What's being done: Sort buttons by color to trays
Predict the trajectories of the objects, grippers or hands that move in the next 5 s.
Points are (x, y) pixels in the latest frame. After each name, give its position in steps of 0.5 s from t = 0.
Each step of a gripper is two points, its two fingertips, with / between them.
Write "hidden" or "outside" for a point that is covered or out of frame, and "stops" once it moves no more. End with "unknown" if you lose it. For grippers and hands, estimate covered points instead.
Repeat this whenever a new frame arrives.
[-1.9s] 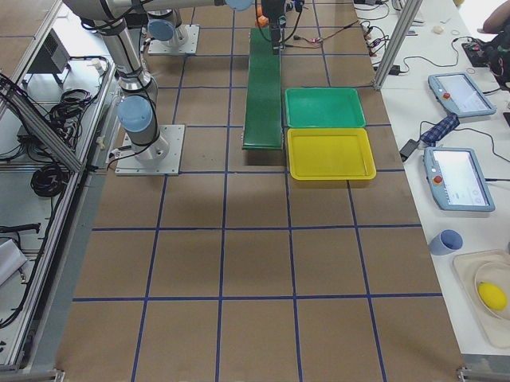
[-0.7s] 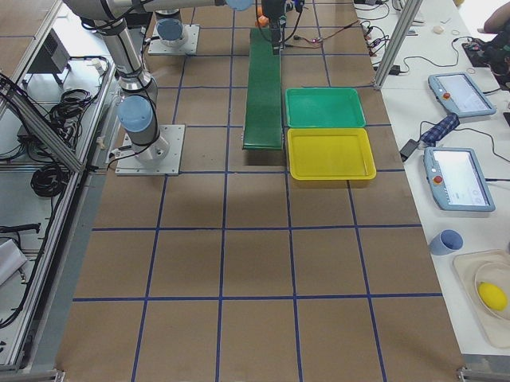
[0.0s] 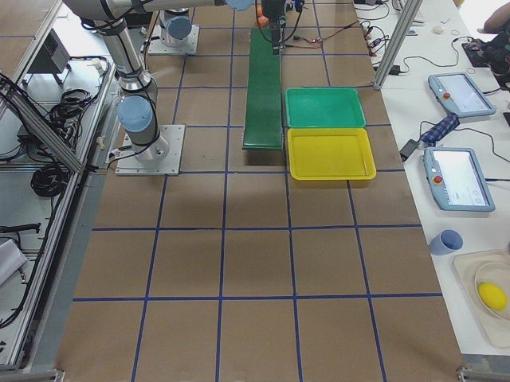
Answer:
orange cylinder with white lettering: (264, 21) (264, 21) (264, 21) (264, 21) hidden hidden hidden (268, 37) (268, 39) (268, 41) (268, 43)
robot's left gripper: outside/(274, 7) (258, 13)/(268, 19) (257, 21)/(266, 26) (260, 21)/(267, 23) (267, 13)/(275, 15) (264, 26)/(272, 28) (264, 29)/(277, 33) (266, 12)/(279, 18) outside/(273, 6) (265, 1)/(264, 8) (264, 7)/(260, 14)

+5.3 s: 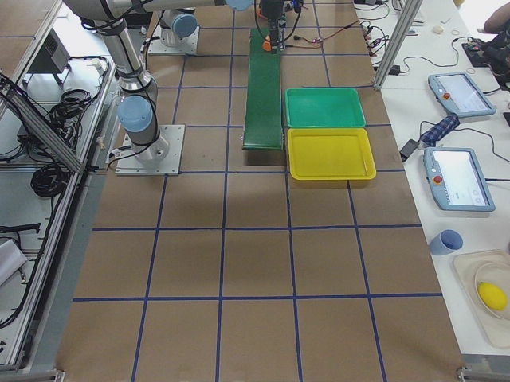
orange cylinder with white lettering: (268, 45) (268, 46) (268, 48) (268, 50) (268, 52) (268, 54) (268, 55) (267, 57) (266, 58) (264, 60) (266, 62)
plain orange cylinder: (261, 11) (262, 10) (262, 9) hidden hidden hidden hidden (263, 36) (263, 37) (264, 39) (264, 42)
robot's left gripper: (266, 9)/(261, 16) (268, 14)/(263, 19) (267, 13)/(263, 16) (272, 14)/(265, 17) (272, 24)/(264, 25) (272, 32)/(263, 33) (277, 24)/(262, 28) (283, 10)/(270, 17) (278, 2)/(273, 10) outside outside

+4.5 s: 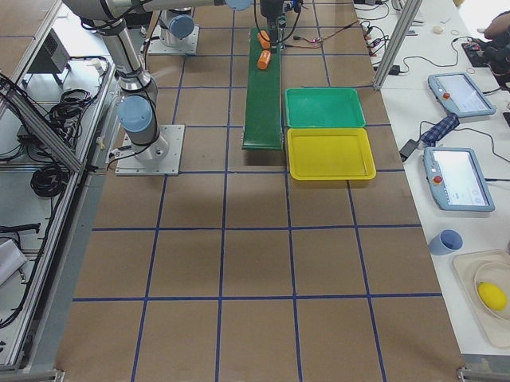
orange cylinder with white lettering: (264, 60) (266, 63) (266, 65) (266, 68) (266, 70) (265, 73) (265, 75) (265, 78) (265, 80) (264, 83) (263, 86)
plain orange cylinder: (264, 39) (264, 42) hidden hidden hidden hidden hidden hidden hidden hidden (264, 60)
robot's left gripper: outside outside outside/(278, 3) (274, 0)/(278, 6) (273, 4)/(275, 7) outside/(274, 2) (268, 7)/(269, 9) (265, 21)/(265, 23) (266, 28)/(266, 29) (267, 34)/(267, 34) (265, 36)/(265, 36)
robot's right gripper: (273, 38)/(274, 53) (273, 38)/(274, 53) (272, 40)/(274, 55) (267, 53)/(267, 68) (262, 72)/(263, 87) (270, 81)/(272, 96) (272, 83)/(272, 97) (272, 81)/(273, 95) (273, 79)/(275, 93) (269, 83)/(277, 96) (266, 93)/(281, 104)

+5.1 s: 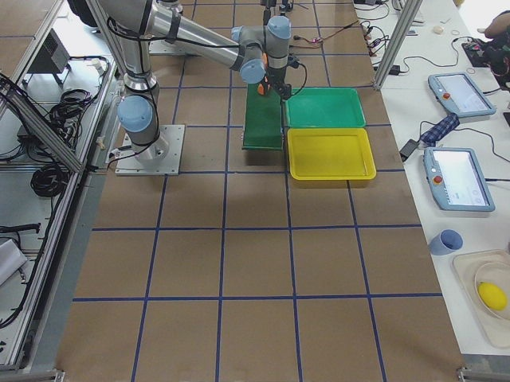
orange cylinder with white lettering: (263, 86) hidden hidden hidden hidden (263, 101) (263, 102) (263, 105) (263, 108) (264, 110) (264, 112)
robot's left gripper: (264, 36)/(265, 36) (266, 28)/(267, 28) outside/(281, 2) outside outside/(296, 3) (285, 3)/(291, 10) (281, 9)/(286, 15) (283, 3)/(285, 7) outside/(282, 3) (276, 14)/(279, 17) (270, 30)/(271, 34)
robot's right gripper: (266, 94)/(282, 104) (259, 107)/(277, 114) (253, 116)/(273, 122) stops

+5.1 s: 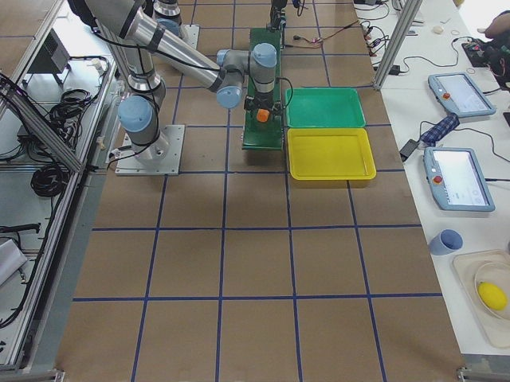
orange cylinder with white lettering: (264, 112) (264, 115) (264, 118) (264, 120) (264, 122) (264, 125) (264, 128) (264, 131) (264, 133) (264, 137) (259, 149)
yellow push button: (272, 27) (268, 34) (267, 38) (267, 40) (267, 42) hidden hidden hidden hidden hidden hidden
robot's left gripper: (269, 32)/(269, 36) (267, 33)/(268, 39) (282, 11)/(283, 19) (287, 5)/(283, 11) (285, 15)/(277, 19) (285, 20)/(276, 25) (286, 20)/(277, 25) (287, 19)/(277, 25) (288, 21)/(278, 26) (286, 23)/(277, 27) (284, 25)/(279, 27)

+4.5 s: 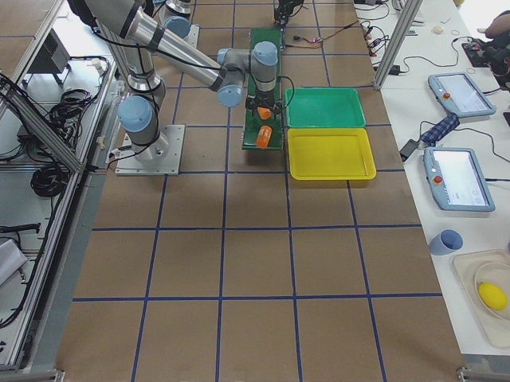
orange cylinder with white lettering: (264, 137) (259, 150) (254, 163) (249, 176) stops
plain orange cylinder: (263, 110) (263, 112) (262, 114) (262, 116) (262, 119) (262, 121) (262, 124) (262, 127) (262, 130) (262, 134) (262, 137)
yellow push button: (282, 14) (281, 14) (280, 13) (280, 12) (273, 24) (266, 36) hidden hidden hidden hidden hidden
robot's left gripper: (286, 23)/(277, 27) (284, 25)/(279, 27) (285, 22)/(280, 24) (284, 13)/(281, 16) (281, 23)/(281, 26) (273, 36)/(274, 40) (274, 36)/(276, 42) (284, 11)/(288, 19) (290, 2)/(296, 9) outside/(301, 7) outside/(304, 8)

